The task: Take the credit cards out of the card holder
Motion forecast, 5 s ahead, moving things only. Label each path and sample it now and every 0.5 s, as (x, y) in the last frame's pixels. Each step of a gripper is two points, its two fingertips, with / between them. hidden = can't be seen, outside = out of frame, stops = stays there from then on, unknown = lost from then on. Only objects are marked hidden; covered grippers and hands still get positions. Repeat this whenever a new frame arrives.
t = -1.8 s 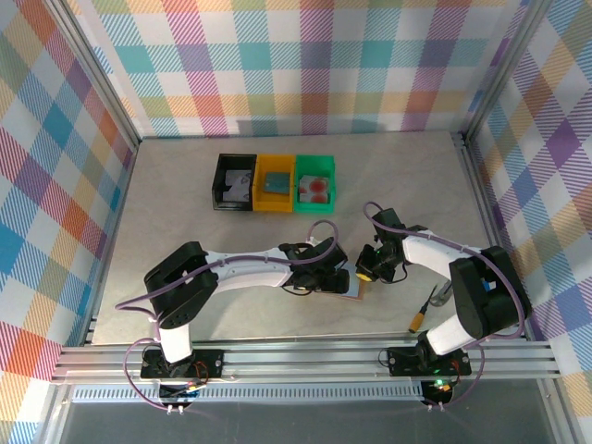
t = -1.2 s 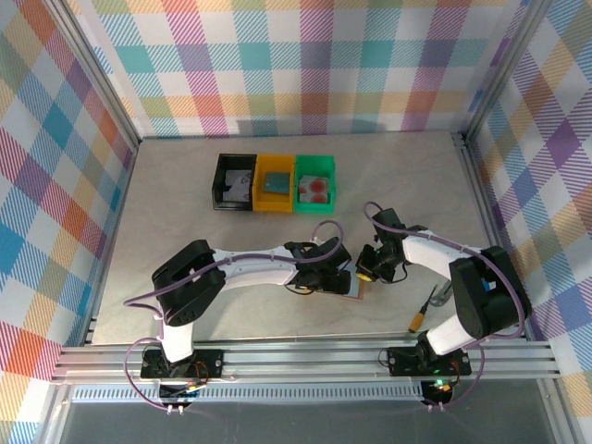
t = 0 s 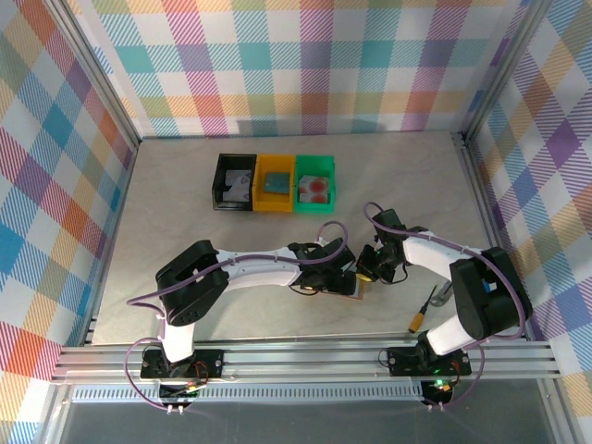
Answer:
robot's left gripper: (319, 283)/(348, 286) (319, 283)/(348, 286) (324, 281)/(353, 284) (320, 271)/(350, 273) (323, 273)/(349, 273) (320, 275)/(345, 274) (293, 284)/(319, 286) (286, 285)/(306, 288) (287, 281)/(301, 282) (292, 281)/(306, 282) (293, 281)/(307, 282)
robot's right gripper: (359, 275)/(359, 275) (361, 275)/(361, 275) (369, 271)/(369, 271) (375, 268)/(375, 268) (355, 264)/(355, 264) (345, 263)/(350, 268) (343, 267)/(349, 272) (340, 269)/(344, 273) (338, 268)/(342, 272) stops

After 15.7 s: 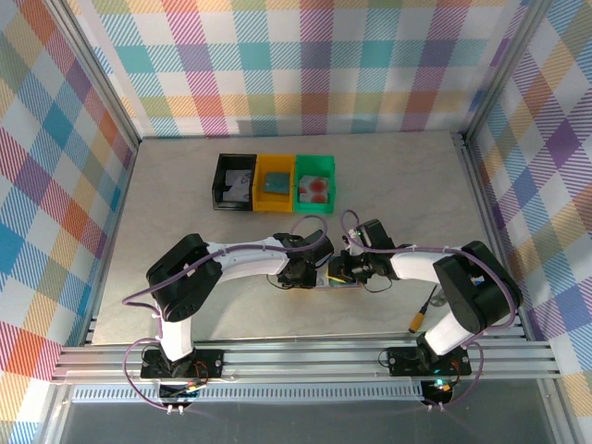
white patterned credit card: (320, 271) (321, 270) (326, 269) (333, 266) (338, 263) (336, 262) (330, 260) (324, 258) (319, 261) (316, 259) (314, 253)
robot's left gripper: (295, 284)/(305, 285) (295, 284)/(305, 285) (295, 284)/(305, 285) (295, 284)/(305, 285) (295, 282)/(308, 283) (297, 271)/(312, 271) (303, 275)/(316, 273) (300, 262)/(310, 259) (310, 257)/(315, 252) (312, 254)/(314, 252) (315, 252)/(315, 252)
robot's right gripper: (326, 275)/(327, 275) (328, 272)/(328, 272) (333, 271)/(333, 271) (341, 269)/(341, 269) (347, 267)/(347, 267) (344, 266)/(344, 266) (336, 262)/(336, 262) (334, 262)/(334, 262) (329, 265)/(329, 265) stops

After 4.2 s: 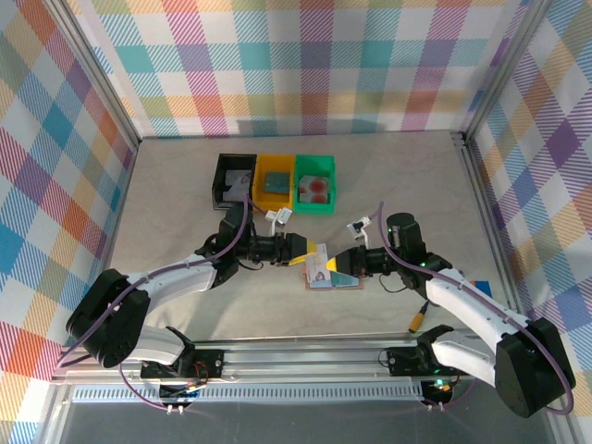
white patterned credit card: (317, 263) (315, 256) (313, 250) (311, 245) (307, 246) (310, 242) (311, 241) (312, 239) (320, 243) (316, 253) (312, 263)
robot's left gripper: (312, 254)/(316, 250) (314, 254)/(315, 252) (313, 247)/(313, 247) (306, 238)/(306, 238) (301, 238)/(301, 238) (302, 234)/(302, 234) (304, 233)/(304, 233) (305, 232)/(305, 232) (304, 242)/(307, 233) (279, 249)/(289, 247) (283, 269)/(290, 267)
robot's right gripper: (327, 266)/(327, 266) (325, 267)/(325, 267) (327, 261)/(332, 263) (322, 265)/(327, 267) (317, 256)/(322, 258) (315, 254)/(321, 258) (316, 246)/(319, 248) (315, 246)/(316, 246) (323, 249)/(323, 249) (326, 257)/(326, 257) (321, 271)/(321, 271)

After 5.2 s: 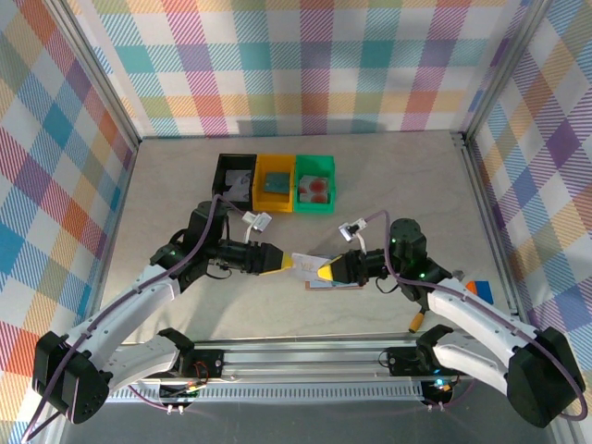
white patterned credit card: (310, 267) (305, 267) (301, 266) (292, 261) (270, 239) (247, 216) (237, 193) (235, 180) (237, 181) stops
robot's left gripper: (286, 266)/(292, 264) (289, 266)/(292, 265) (289, 268)/(290, 267) (287, 268)/(287, 268) (278, 257)/(279, 257) (244, 220)/(245, 220) (222, 190)/(222, 190) (229, 170)/(229, 170) (238, 177)/(238, 176) (241, 178)/(241, 177) (234, 173)/(244, 167)
robot's right gripper: (319, 273)/(319, 273) (310, 273)/(310, 273) (307, 268)/(307, 268) (307, 270)/(307, 270) (313, 264)/(315, 260) (334, 246)/(342, 241) (334, 247)/(342, 243) stops

